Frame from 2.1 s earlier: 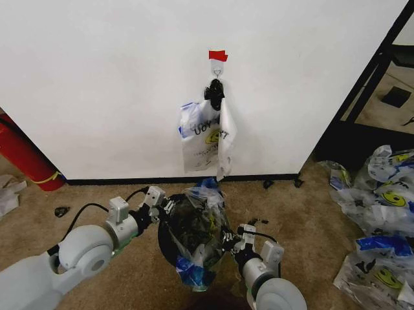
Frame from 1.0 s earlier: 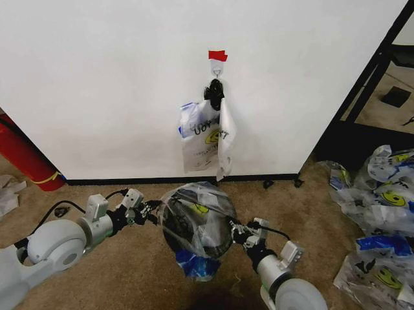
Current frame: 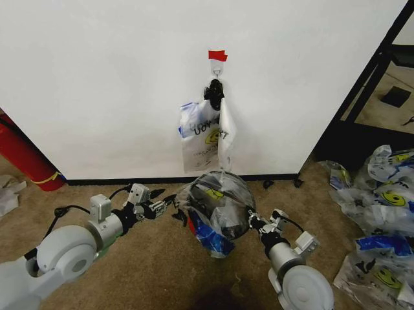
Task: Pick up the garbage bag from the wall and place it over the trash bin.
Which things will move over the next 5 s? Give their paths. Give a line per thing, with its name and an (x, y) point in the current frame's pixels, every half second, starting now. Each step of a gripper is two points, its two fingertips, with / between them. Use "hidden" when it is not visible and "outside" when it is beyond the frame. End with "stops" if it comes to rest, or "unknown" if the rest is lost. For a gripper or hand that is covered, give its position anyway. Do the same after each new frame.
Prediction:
translucent smiley garbage bag with blue handles: (216, 211) (228, 209) (237, 207) (234, 207) (231, 207) (231, 208) (230, 207) (226, 206) (223, 205) (221, 205) (225, 205)
round red and black trash bin: (220, 208) (231, 207) (240, 207) (237, 207) (234, 207) (234, 207) (234, 207) (230, 206) (226, 206) (224, 205) (229, 206)
robot's left gripper: (164, 190)/(174, 195) (178, 201)/(201, 206) (195, 224)/(218, 234) (207, 230)/(226, 243) (212, 231)/(225, 240) (218, 235)/(219, 235) (207, 237)/(207, 237) (204, 244)/(204, 244) (201, 241)/(201, 241) (203, 242)/(204, 243) (183, 234)/(194, 239)
robot's right gripper: (248, 207)/(248, 207) (267, 208)/(267, 208) (269, 210)/(269, 210) (265, 210)/(265, 210) (262, 210)/(262, 210) (262, 211)/(261, 210) (262, 210)/(261, 209) (260, 208)/(260, 208) (254, 208)/(254, 208) (252, 208)/(252, 208) (257, 208)/(256, 208)

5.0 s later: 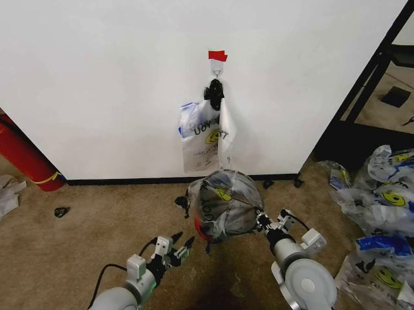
robot's left gripper: (183, 234)/(194, 239) (189, 211)/(203, 215) (205, 205)/(205, 205) (227, 211)/(227, 211) (236, 205)/(236, 205) (238, 207)/(238, 207) (238, 210)/(238, 210) (238, 210)/(238, 211) (229, 200)/(229, 200) (232, 196)/(232, 196) (226, 198)/(226, 198)
robot's right gripper: (257, 208)/(256, 208) (256, 207)/(256, 207) (259, 204)/(258, 204) (263, 202)/(262, 202) (262, 204)/(262, 203) (259, 204)/(259, 203) (255, 204)/(254, 204) stops

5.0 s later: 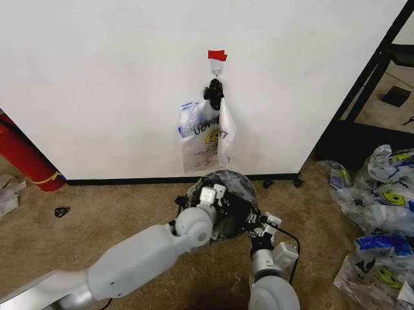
translucent smiley garbage bag with blue handles: (223, 206) (222, 205) (218, 206) (218, 206) (218, 206) (217, 207) (217, 207) (216, 210) (213, 216) (215, 216) (216, 214)
round red and black trash bin: (223, 206) (223, 206) (219, 206) (219, 206) (219, 206) (218, 207) (218, 207) (217, 210) (215, 215) (217, 216) (218, 213)
robot's left gripper: (226, 198)/(226, 198) (229, 189)/(229, 189) (233, 195)/(233, 195) (235, 204)/(235, 204) (236, 197)/(236, 197) (247, 202)/(248, 202) (238, 203)/(238, 203) (237, 216)/(237, 216) (247, 221)/(247, 222) (229, 208)/(232, 209) (197, 179)/(213, 182)
robot's right gripper: (253, 205)/(253, 205) (253, 204)/(252, 204) (249, 205)/(249, 205) (247, 206)/(247, 206) (249, 206)/(248, 206) (249, 206)/(248, 206) (249, 206)/(249, 206) (245, 206)/(245, 206) (245, 206)/(245, 206) (246, 207)/(246, 206) (241, 200)/(241, 200)

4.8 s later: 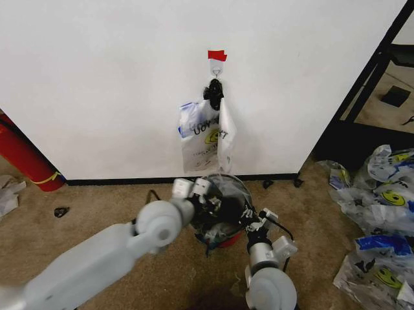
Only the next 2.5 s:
translucent smiley garbage bag with blue handles: (218, 212) (213, 216) (208, 219) stops
round red and black trash bin: (221, 212) (215, 215) (209, 219) stops
robot's left gripper: (212, 194)/(223, 198) (174, 186)/(199, 188) (155, 184)/(182, 183) (147, 182)/(175, 180) (137, 193)/(166, 194) (141, 208)/(171, 209)
robot's right gripper: (248, 201)/(247, 201) (237, 205)/(237, 205) (242, 212)/(235, 207) (252, 213)/(234, 204) (296, 204)/(265, 201) (325, 221)/(287, 214)

